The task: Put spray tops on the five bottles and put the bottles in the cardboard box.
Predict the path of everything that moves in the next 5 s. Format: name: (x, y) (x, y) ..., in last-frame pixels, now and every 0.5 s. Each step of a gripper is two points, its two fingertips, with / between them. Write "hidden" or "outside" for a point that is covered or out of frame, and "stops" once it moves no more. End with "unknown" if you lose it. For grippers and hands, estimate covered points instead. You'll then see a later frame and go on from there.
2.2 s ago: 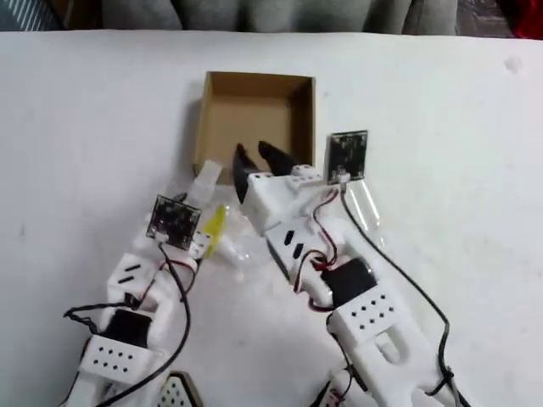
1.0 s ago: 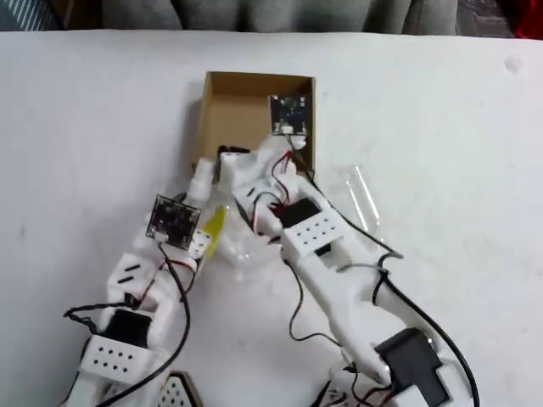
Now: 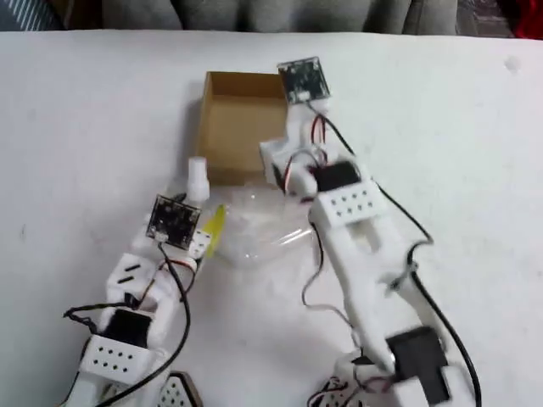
cardboard box: (256, 129) (256, 130) (252, 131) (247, 141) (250, 153) (252, 160) stops
clear bottle with spray top: (194, 209) (194, 209) (194, 209) (194, 209) (194, 209) (189, 202) (173, 189) (159, 186) (146, 185) (136, 184) (134, 186)
clear plastic bottle: (200, 193) (200, 194) (199, 195) (193, 205) (187, 215) (180, 223) stops
clear plastic bottle: (277, 243) (277, 243) (278, 244) (283, 254) (284, 268) (282, 290) (281, 295) stops
clear plastic bottle: (280, 206) (280, 206) (280, 207) (281, 218) (282, 231) (282, 239) stops
white spray top: (232, 251) (232, 251) (231, 251) (226, 255) (222, 260) (221, 264) (221, 265) hidden hidden hidden hidden
left gripper: (185, 192)/(223, 204) (183, 192)/(222, 203) (183, 192)/(222, 203) (183, 192)/(222, 203) (183, 192)/(221, 203) (175, 184)/(214, 193) (157, 173)/(201, 175) (142, 172)/(182, 165) (127, 172)/(162, 159) (115, 172)/(147, 154) (113, 175)/(146, 156)
right gripper: (273, 156)/(282, 154) (289, 147)/(305, 144) (295, 145)/(315, 142) (297, 154)/(312, 150) (301, 164)/(315, 158) (303, 170)/(317, 164) (302, 169)/(319, 162) (266, 194)/(280, 183) (222, 228)/(232, 211) (180, 256)/(189, 237) (163, 258)/(176, 246)

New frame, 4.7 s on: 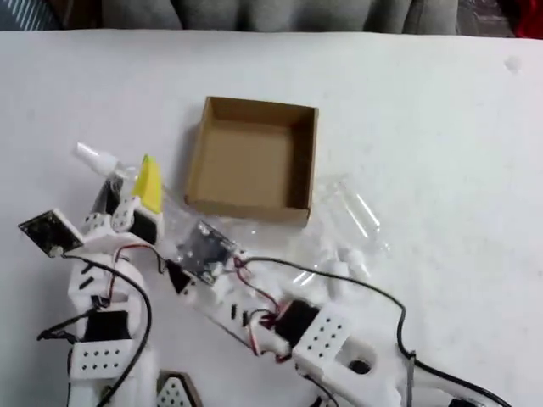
clear bottle with spray top: (136, 184) (134, 187) (132, 189) (135, 196) (137, 196) (140, 189) (149, 180) (171, 158) (197, 118) (219, 86) (225, 88)
left gripper: (115, 172)/(147, 154) (112, 176)/(146, 157) (110, 181)/(145, 160) (115, 190)/(152, 168) (116, 192)/(154, 170) (115, 185)/(161, 162) (122, 175)/(181, 155) (146, 154)/(211, 142) (177, 117)/(230, 112) (205, 87)/(248, 86) (213, 87)/(251, 85)
right gripper: (165, 259)/(181, 246) (161, 258)/(174, 245) (157, 258)/(166, 245) (160, 258)/(167, 244) (165, 250)/(170, 238) (227, 197)/(235, 191) (280, 153)/(291, 150) (294, 145)/(306, 139) (302, 142)/(314, 136) (308, 140)/(321, 134) (308, 140)/(321, 134)

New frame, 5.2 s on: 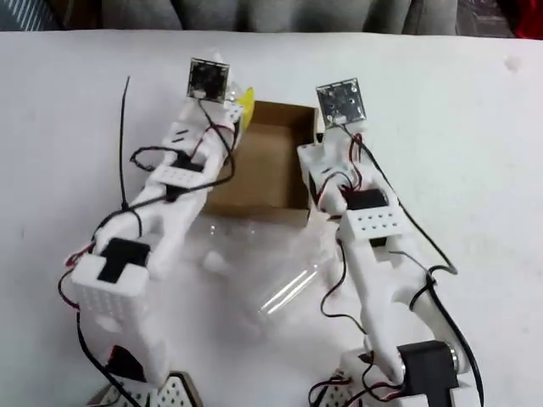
clear bottle with spray top: (226, 91) (227, 93) (229, 99) (229, 100) (227, 100) stops
left gripper: (214, 89)/(251, 86) (213, 85)/(249, 81) (214, 87)/(249, 83) (215, 87)/(249, 83) (212, 87)/(251, 86) (209, 87)/(255, 91) (205, 87)/(256, 91) (203, 90)/(256, 93) (197, 104)/(252, 110) (182, 135)/(236, 144) (154, 175)/(202, 198)

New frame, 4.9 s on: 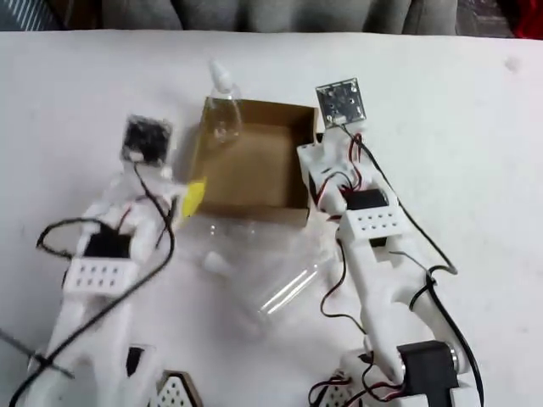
cardboard box: (253, 161) (253, 161) (253, 161) (253, 161) (253, 159) (254, 156) (254, 155) (254, 155) (254, 155) (255, 148) (255, 147)
clear bottle with spray top: (223, 102) (223, 102) (223, 102) (223, 102) (224, 100) (227, 97) (227, 96) (227, 96) (227, 96) (233, 85) (234, 83)
clear plastic bottle: (179, 225) (179, 225) (179, 225) (179, 225) (179, 223) (178, 221) (177, 220) (177, 220) (177, 220) (180, 216) (164, 221)
left gripper: (154, 168)/(205, 179) (150, 202)/(187, 273) (158, 206)/(187, 268) (169, 198)/(192, 246) (173, 192)/(189, 235) (169, 194)/(179, 240) (137, 202)/(148, 247) (140, 199)/(150, 243) (176, 192)/(188, 229) (179, 196)/(187, 225) (161, 204)/(166, 237)

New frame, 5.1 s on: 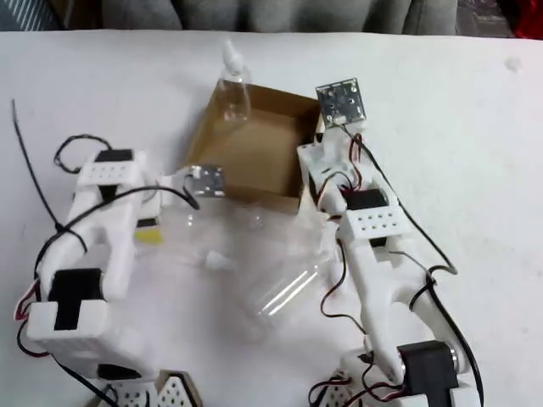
clear plastic bottle: (160, 223) (89, 232) (59, 234) (55, 231) (52, 229) (51, 228) (49, 226) (49, 224) (59, 220) (100, 216) (105, 216)
left gripper: (156, 205)/(161, 240) (78, 217)/(96, 248) (42, 218)/(72, 240) (35, 212)/(75, 223) (30, 207)/(80, 209) (31, 209)/(89, 215) (35, 212)/(95, 224) (41, 211)/(85, 222) (49, 206)/(89, 214) (84, 202)/(123, 203) (89, 198)/(127, 199)
right gripper: (308, 140)/(321, 134) (308, 140)/(321, 134) (308, 140)/(321, 134) (308, 140)/(321, 134) (308, 140)/(321, 134) (308, 140)/(321, 134) (308, 140)/(321, 134) (308, 140)/(321, 134) (310, 142)/(323, 136) (316, 150)/(330, 148) (309, 156)/(328, 156)

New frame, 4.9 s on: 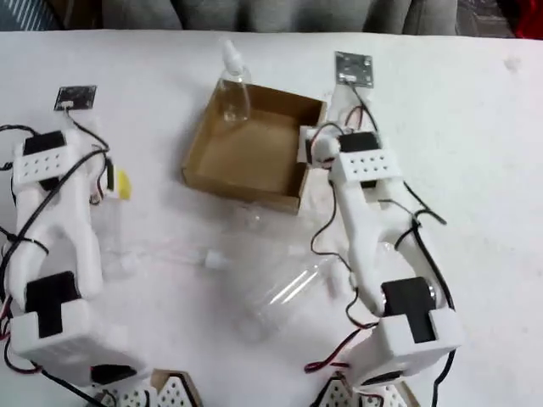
clear bottle with spray top: (234, 83) (234, 83) (229, 84) (223, 85) (219, 89) (218, 97) stops
right gripper: (312, 154)/(331, 154) (294, 165)/(318, 163) (294, 165)/(315, 162) (294, 166)/(312, 161) (297, 168)/(312, 162) (303, 171)/(316, 165) (305, 170)/(320, 164) (289, 193)/(305, 184) (241, 263)/(251, 248) (238, 282)/(241, 261) (232, 283)/(233, 256)

